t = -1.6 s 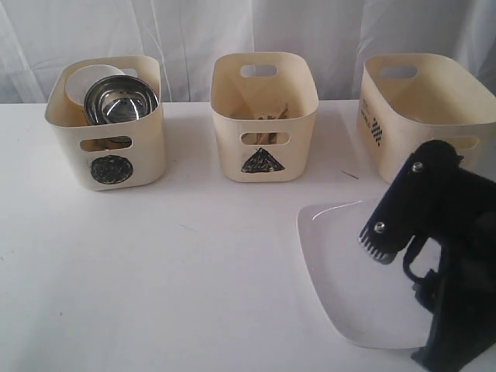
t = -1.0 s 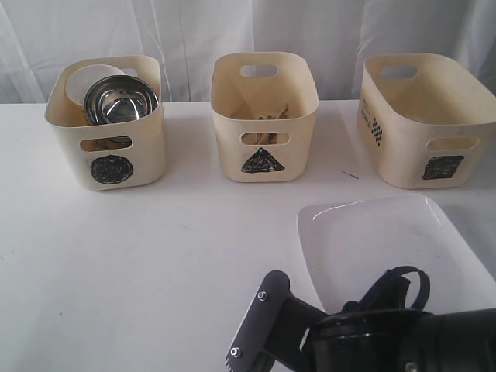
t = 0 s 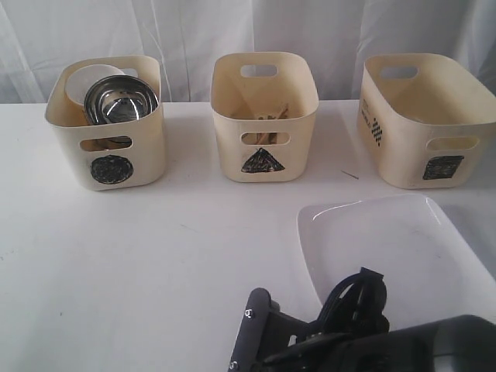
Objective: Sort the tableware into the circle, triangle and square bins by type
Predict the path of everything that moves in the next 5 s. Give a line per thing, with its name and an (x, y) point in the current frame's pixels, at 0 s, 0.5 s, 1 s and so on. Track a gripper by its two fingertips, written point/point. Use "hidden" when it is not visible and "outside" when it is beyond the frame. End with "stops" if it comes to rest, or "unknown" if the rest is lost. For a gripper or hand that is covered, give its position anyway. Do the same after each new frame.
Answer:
white square plate: (401, 268) (401, 268) (401, 268) (401, 268) (401, 268) (402, 268) (399, 275) (402, 275) (413, 255) (425, 208) (418, 143)
black robot gripper: (353, 329)/(345, 368) (360, 326)/(351, 364) (365, 323)/(356, 359) (366, 325)/(358, 352) (367, 330)/(362, 344) (367, 331)/(363, 343) (365, 333)/(362, 344) (372, 308)/(368, 319) (390, 268)/(386, 279) (408, 217)/(404, 228) (406, 148)/(402, 159)

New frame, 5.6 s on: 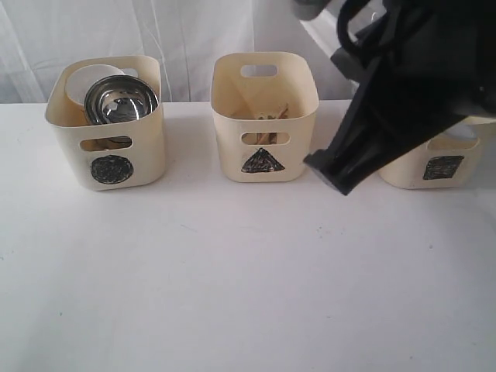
white square plate: (411, 66) (437, 40) (456, 22) (445, 40) (427, 64) (409, 88) (399, 104) stops
black robot gripper: (403, 66)/(399, 76) (419, 36)/(414, 45) (430, 14)/(425, 22) (423, 25)/(418, 33) (406, 44)/(401, 50) (389, 61)/(383, 67) (395, 55)/(375, 65) (439, 58)/(419, 70) outside outside outside

